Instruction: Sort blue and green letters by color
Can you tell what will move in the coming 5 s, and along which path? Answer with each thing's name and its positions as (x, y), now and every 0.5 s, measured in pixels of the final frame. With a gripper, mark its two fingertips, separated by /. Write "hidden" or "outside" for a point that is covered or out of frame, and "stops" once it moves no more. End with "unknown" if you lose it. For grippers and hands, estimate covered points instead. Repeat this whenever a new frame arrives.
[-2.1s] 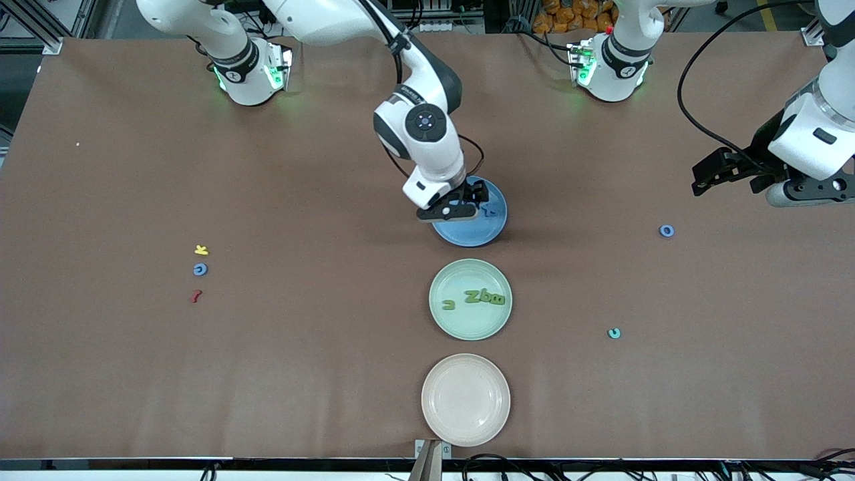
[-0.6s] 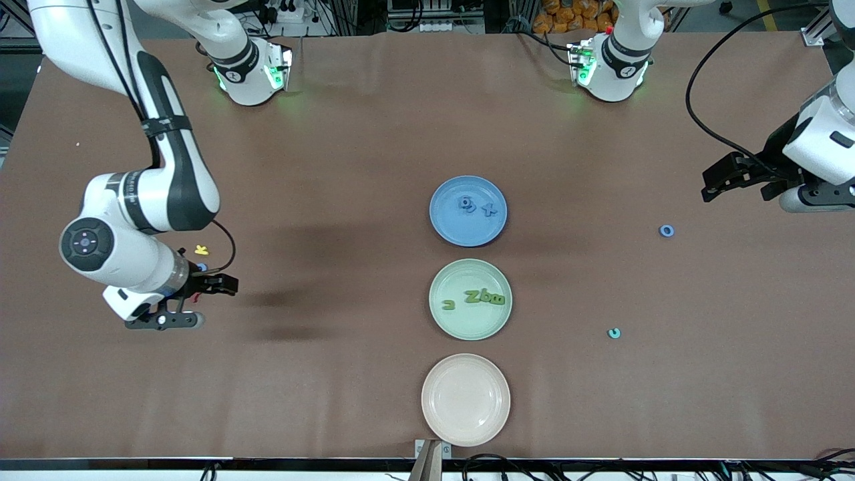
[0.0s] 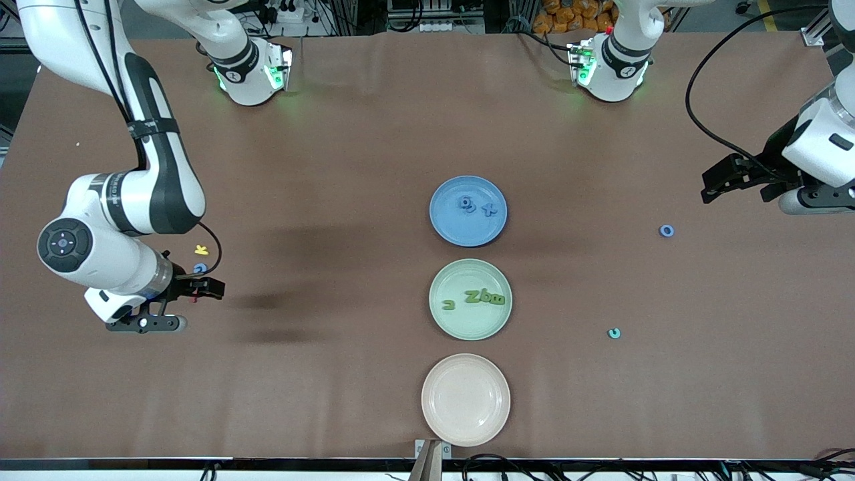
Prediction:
robot's right gripper: (177, 295)/(218, 295) (174, 295)/(215, 295) (175, 295)/(215, 295) (176, 294)/(217, 294) (176, 294)/(216, 294) (154, 295)/(195, 294) (157, 297)/(195, 293) (173, 275)/(207, 271) (178, 271)/(211, 267) (184, 271)/(211, 268) (190, 274)/(211, 271)

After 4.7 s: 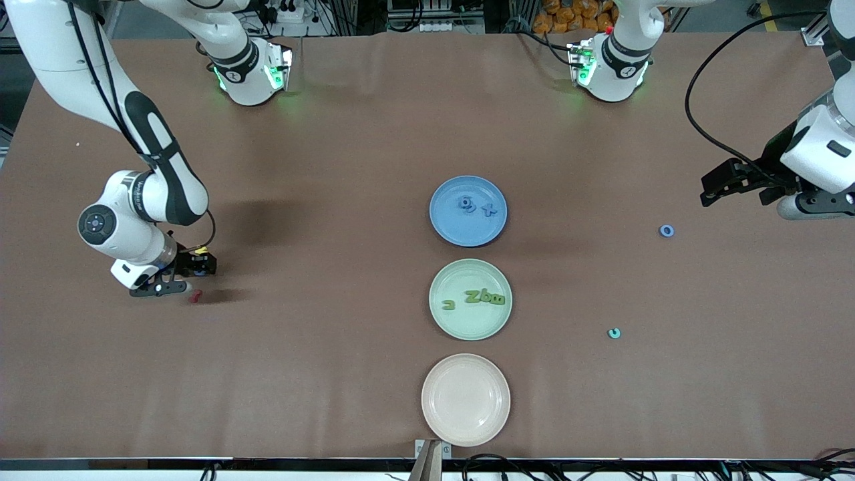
small blue letter: (200, 269) (200, 269) (200, 269) hidden hidden hidden hidden hidden hidden hidden (484, 231)
robot's right gripper: (187, 273)/(212, 270) (190, 274)/(211, 271) (188, 273)/(209, 271) (189, 272)/(207, 270) (192, 272)/(205, 270) (192, 272)/(205, 271) (244, 269)/(257, 269) (363, 242)/(376, 244) (448, 216)/(462, 215) (459, 203)/(481, 202) (429, 214)/(465, 213)

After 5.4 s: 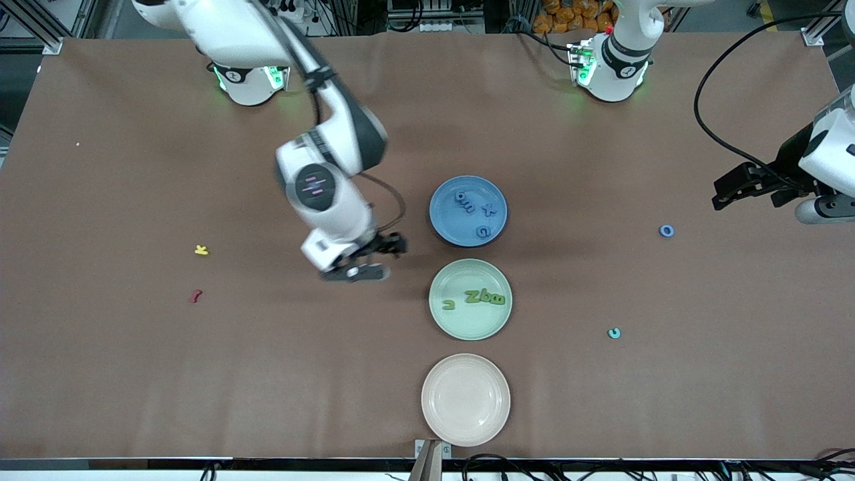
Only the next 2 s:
robot's right gripper: (361, 254)/(399, 252) (213, 285)/(255, 282) (131, 263)/(178, 263) (75, 199)/(130, 199) (57, 186)/(114, 186)

